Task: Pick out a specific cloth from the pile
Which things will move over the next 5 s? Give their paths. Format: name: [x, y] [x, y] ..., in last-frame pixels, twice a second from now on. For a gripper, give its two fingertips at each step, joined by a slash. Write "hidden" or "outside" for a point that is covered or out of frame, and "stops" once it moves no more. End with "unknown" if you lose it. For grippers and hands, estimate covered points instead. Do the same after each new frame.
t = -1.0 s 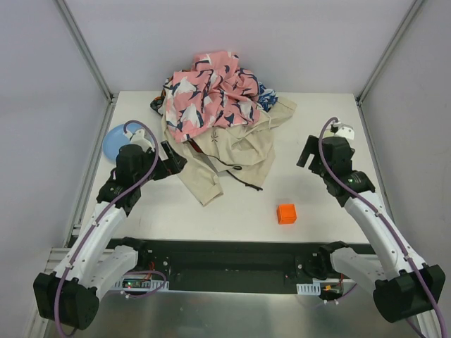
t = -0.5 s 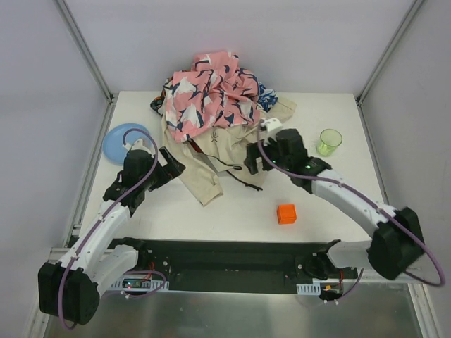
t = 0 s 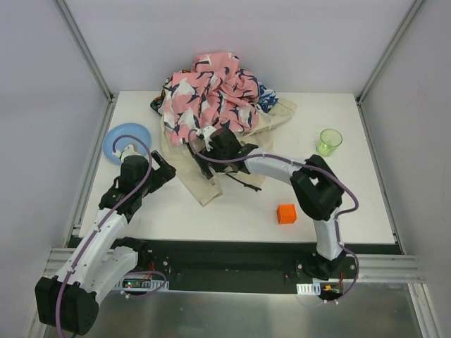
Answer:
pink patterned cloth: [211, 96] [208, 101] [212, 80] [214, 59] [215, 60] [215, 61] [215, 65] [214, 74] [212, 81] [211, 85] [215, 86]
beige zippered jacket: [225, 146] [225, 146] [226, 126] [227, 105] [228, 104] [228, 105] [230, 107] [234, 115] [235, 122] [231, 127] [226, 132]
red cloth: hidden hidden hidden [199, 131] [200, 131] [202, 131] [202, 135] [205, 153] [189, 165] [185, 185] [188, 200]
blue and white patterned cloth: [254, 109] [254, 112] [251, 116] [245, 124] [245, 124] [244, 126] [240, 134] [238, 141] [233, 145] [233, 146] [239, 142]
left gripper: [154, 151]/[175, 171] [152, 154]/[172, 175] [160, 145]/[178, 165] [178, 131]/[191, 149] [191, 121]/[202, 135] [199, 119]/[207, 127] [197, 128]/[200, 132] [198, 132]/[200, 135] [179, 142]/[180, 145] [172, 160]/[174, 164] [177, 193]/[184, 189]
right gripper: [209, 177]/[220, 170] [207, 176]/[212, 173] [220, 125]/[225, 123] [230, 75]/[234, 73] [232, 78]/[236, 77] [233, 80]/[237, 79] [236, 88]/[239, 86] [238, 98]/[242, 96] [242, 105]/[245, 105] [242, 113]/[253, 114] [268, 134]/[282, 137]

